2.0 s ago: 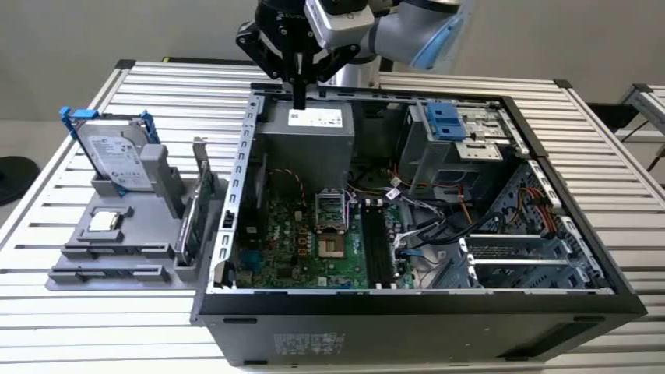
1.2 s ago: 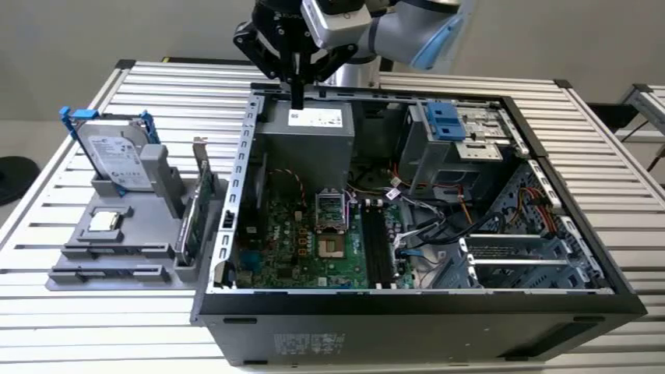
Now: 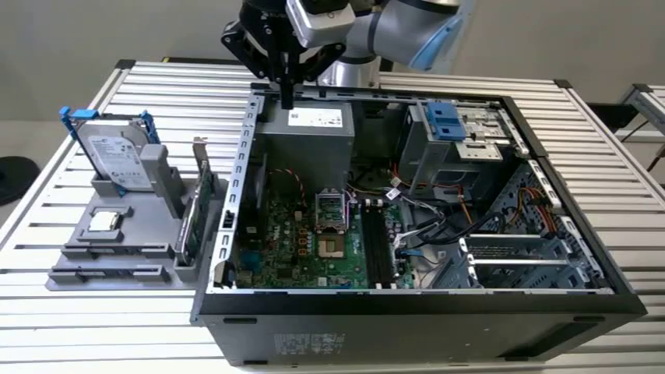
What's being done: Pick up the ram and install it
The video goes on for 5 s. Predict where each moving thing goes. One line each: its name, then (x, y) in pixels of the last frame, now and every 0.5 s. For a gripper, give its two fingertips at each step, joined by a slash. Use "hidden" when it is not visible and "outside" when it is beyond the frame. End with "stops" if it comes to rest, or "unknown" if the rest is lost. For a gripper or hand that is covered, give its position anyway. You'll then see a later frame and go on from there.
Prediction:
gripper: (290, 105)/(290, 105) (285, 105)/(285, 105) (281, 105)/(281, 105) (277, 104)/(277, 104) (274, 104)/(274, 104) (270, 104)/(270, 104) (267, 104)/(267, 104) (265, 104)/(265, 104) (262, 104)/(262, 104) stops

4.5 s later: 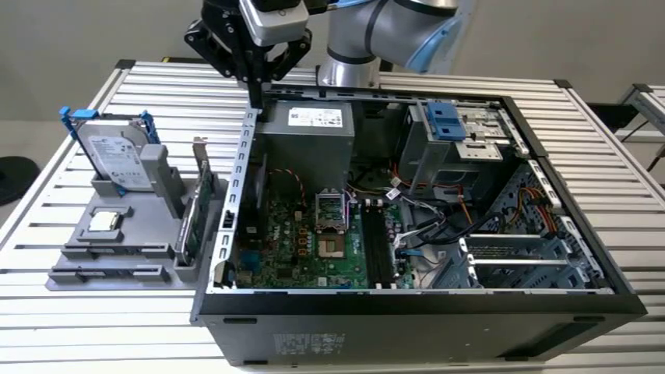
gripper: (260, 104)/(260, 104) (257, 104)/(257, 104) (255, 104)/(255, 104) (253, 104)/(253, 104) (251, 104)/(251, 104) (249, 104)/(249, 104) (247, 104)/(247, 104) (246, 104)/(246, 104) stops

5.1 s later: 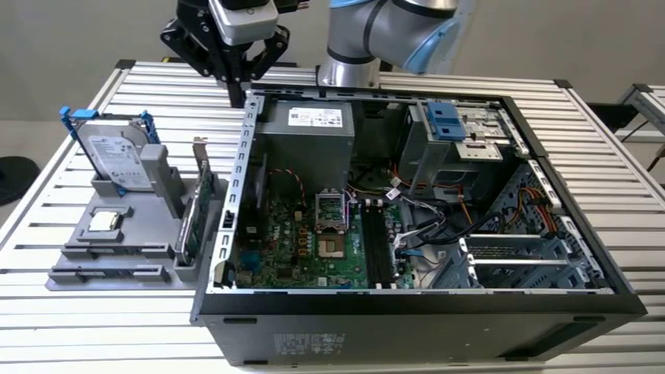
gripper: (240, 103)/(240, 103) (238, 103)/(238, 103) (234, 103)/(234, 103) (230, 103)/(230, 103) (226, 103)/(226, 103) (223, 103)/(223, 103) (220, 103)/(220, 103) (217, 103)/(217, 103) (215, 103)/(215, 103) stops

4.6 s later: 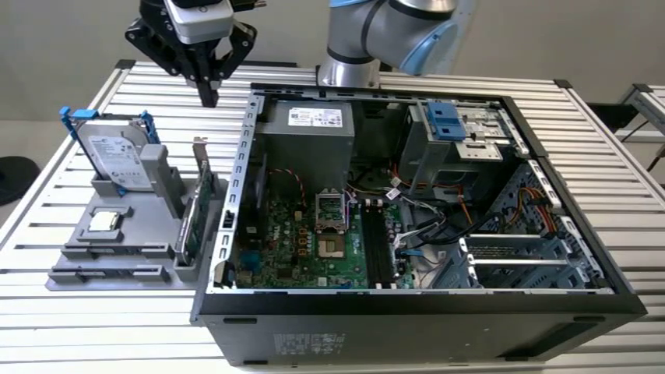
gripper: (212, 103)/(212, 103) (210, 103)/(210, 103) (208, 102)/(208, 102) (206, 102)/(206, 102) (204, 102)/(204, 102) (202, 102)/(202, 102) (200, 102)/(200, 102) (198, 102)/(198, 102) (192, 102)/(192, 102) (182, 102)/(182, 102) (175, 102)/(175, 102)

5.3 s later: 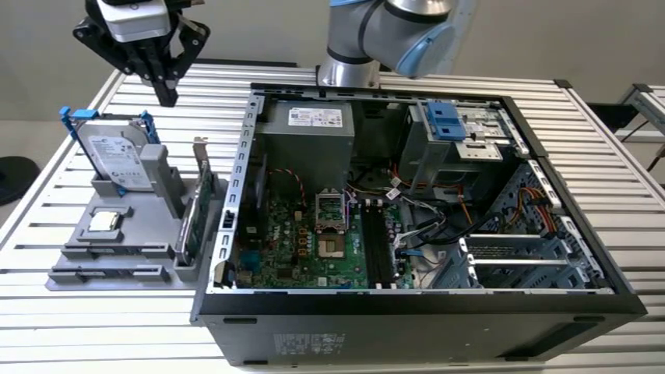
gripper: (171, 102)/(171, 102) (168, 102)/(168, 102) (163, 102)/(163, 102) (156, 102)/(156, 102) (150, 102)/(150, 102) (143, 102)/(143, 102) (140, 102)/(140, 102) (136, 102)/(136, 102) (129, 102)/(129, 102) (124, 102)/(124, 102) (123, 102)/(123, 102)

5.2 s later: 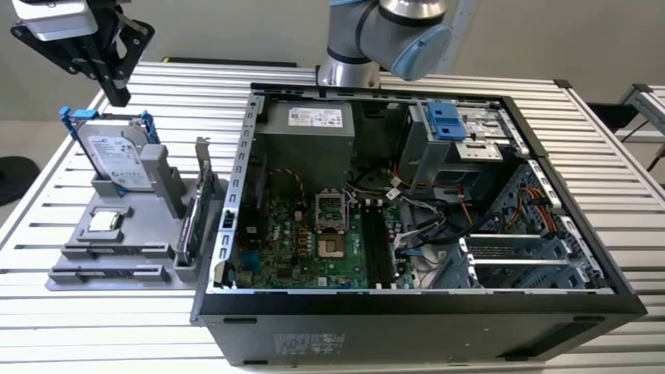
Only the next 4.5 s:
gripper: (122, 102)/(122, 102) (120, 102)/(120, 102) (117, 102)/(117, 102) (114, 102)/(114, 102) (111, 101)/(111, 101) (104, 101)/(104, 101) (97, 101)/(97, 101) (91, 101)/(91, 101) stops

